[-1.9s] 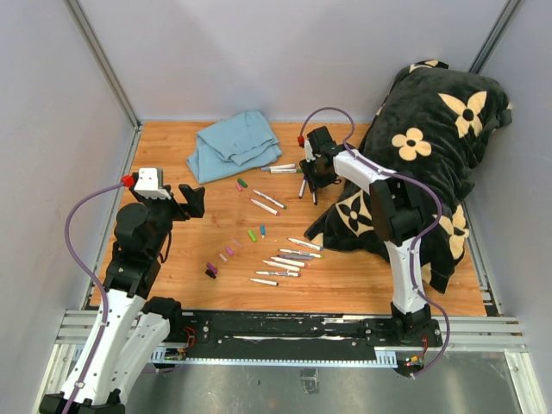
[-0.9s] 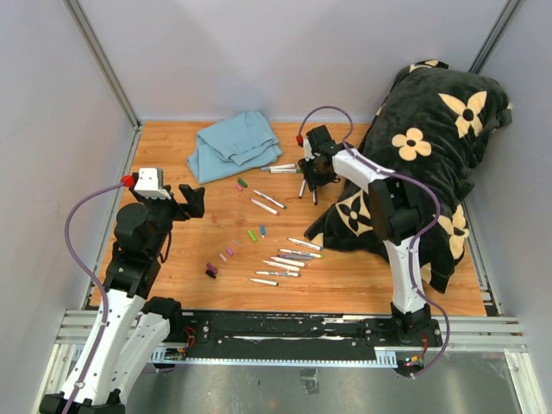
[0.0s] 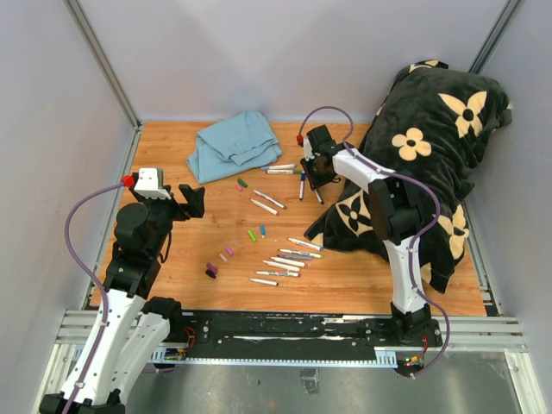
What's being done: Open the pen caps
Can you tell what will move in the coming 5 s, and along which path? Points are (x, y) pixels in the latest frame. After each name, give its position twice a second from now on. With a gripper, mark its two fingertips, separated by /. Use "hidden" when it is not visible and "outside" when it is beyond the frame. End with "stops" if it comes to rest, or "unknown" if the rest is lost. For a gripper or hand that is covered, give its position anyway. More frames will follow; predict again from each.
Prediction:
white marker with purple tip: (315, 187) (316, 188) (309, 180) (297, 179) (288, 183) (284, 186) (280, 190) stops
dark purple pen cap: hidden (308, 174) (299, 165) (286, 162) (277, 165) (271, 168) (267, 173) hidden hidden hidden hidden
robot's left gripper: (171, 186)/(203, 186) (171, 186)/(203, 187) (186, 185)/(216, 189) (232, 205)/(248, 207) (242, 202)/(255, 201) (246, 198)/(258, 195) (256, 179)/(266, 172) (268, 175)/(274, 171) (272, 176)/(273, 175) (269, 174)/(270, 173) (267, 174)/(272, 172)
robot's right gripper: (313, 188)/(318, 186) (315, 187)/(317, 187) (309, 177)/(310, 177) (294, 181)/(295, 181) (287, 183)/(288, 182) (283, 186)/(283, 185) (279, 190)/(279, 189) (280, 194)/(280, 194) (281, 194)/(282, 194) (276, 197)/(279, 190) (276, 196)/(276, 195)

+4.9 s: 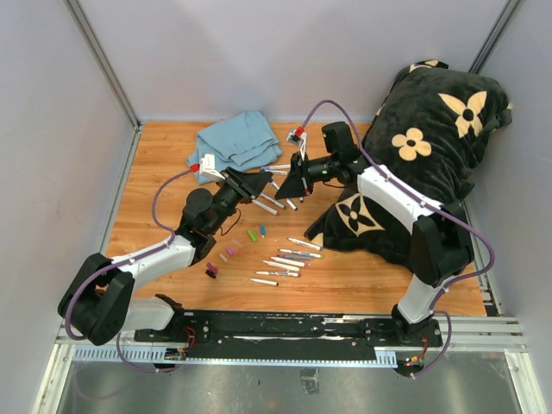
dark purple pen cap: hidden hidden hidden hidden hidden hidden (226, 208) (228, 207) (230, 206) (234, 199) (238, 192)
robot's left gripper: (267, 174)/(271, 172) (268, 178)/(272, 176) (267, 173)/(268, 172) (218, 138)/(219, 137) (218, 186)/(219, 185) (222, 204)/(223, 203) (227, 204)/(229, 202) (229, 204)/(231, 202) (232, 202)/(234, 201) (235, 193)/(237, 192) (232, 196)/(238, 191)

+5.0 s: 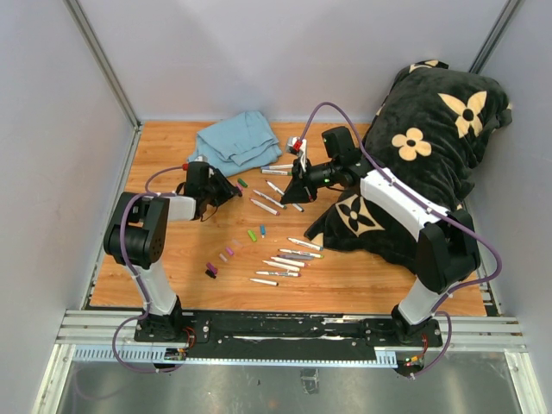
white marker with purple tip: (285, 196) (281, 197) (272, 200) (262, 203) (260, 215) (260, 214) stops
robot's left gripper: (231, 195)/(238, 190) (226, 191)/(233, 186) (189, 175)/(212, 172) (165, 194)/(196, 193) stops
robot's right gripper: (281, 200)/(282, 199) (282, 200)/(282, 198) (266, 201)/(267, 200) (261, 207)/(263, 205) (259, 218)/(262, 213) (257, 212)/(262, 205) (283, 184)/(290, 177) (292, 192)/(299, 186) (292, 196)/(299, 191) stops

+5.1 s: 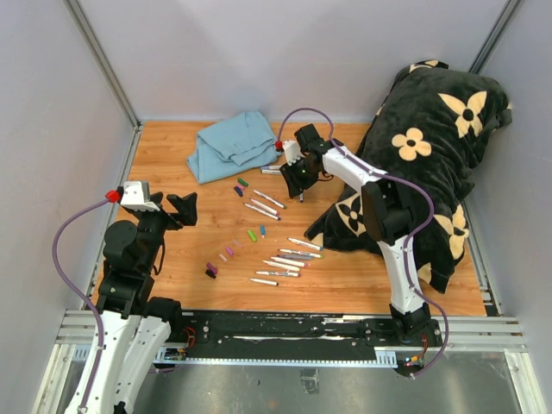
white marker with blue tip: (301, 188) (302, 188) (303, 188) (303, 188) (303, 189) (304, 191) (304, 192) (304, 192) (301, 194) (296, 192) (289, 187)
dark blue pen cap: hidden hidden hidden hidden (295, 181) (295, 183) (295, 185) (294, 186) (291, 189) (286, 186) (280, 178)
robot's left gripper: (162, 193)/(194, 191) (163, 193)/(194, 191) (163, 193)/(195, 192) (163, 193)/(195, 192) (163, 193)/(195, 192) (163, 193)/(195, 192) (163, 193)/(195, 192) (163, 193)/(195, 192) (163, 193)/(195, 192) (177, 191)/(206, 193) (223, 200)/(238, 198)
robot's right gripper: (291, 197)/(299, 191) (293, 195)/(300, 190) (297, 188)/(305, 183) (302, 190)/(305, 187) (303, 190)/(305, 189) (304, 195)/(308, 192) (303, 194)/(306, 191) (308, 196)/(310, 193) (307, 199)/(308, 198) (301, 195)/(302, 193) (294, 184)/(294, 183)

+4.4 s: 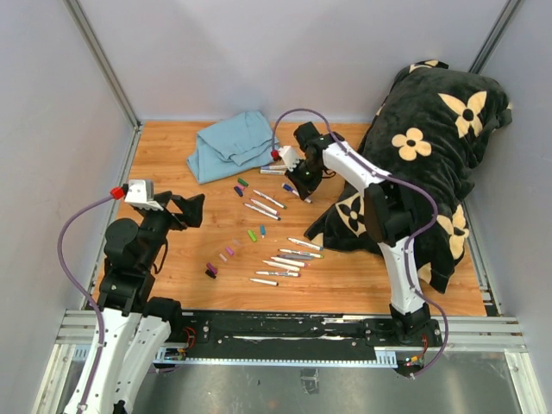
white marker with blue tip: (297, 193) (290, 188) (283, 182) (277, 183) (270, 191) (265, 196) (264, 197) (263, 197) (262, 195) (265, 199) (266, 206)
dark blue pen cap: (287, 187) (281, 179) (274, 171) (268, 171) (260, 179) hidden hidden hidden (232, 170) (211, 181) (207, 218)
robot's left gripper: (172, 192)/(203, 193) (219, 201)/(235, 199) (236, 195)/(247, 194) (241, 185)/(251, 184) (246, 176)/(254, 175) (255, 177)/(258, 177) (257, 177)/(258, 177) (257, 177)/(258, 177) (210, 133)/(211, 132) (208, 179)/(210, 177) (204, 217)/(206, 214)
robot's right gripper: (302, 198)/(303, 197) (295, 184)/(296, 183) (285, 185)/(286, 184) (276, 191)/(276, 190) (268, 198)/(268, 197) (266, 200)/(266, 199) (264, 204)/(265, 200) (258, 204)/(258, 203) (254, 206)/(254, 205) (258, 207)/(259, 206) (252, 215)/(253, 213)

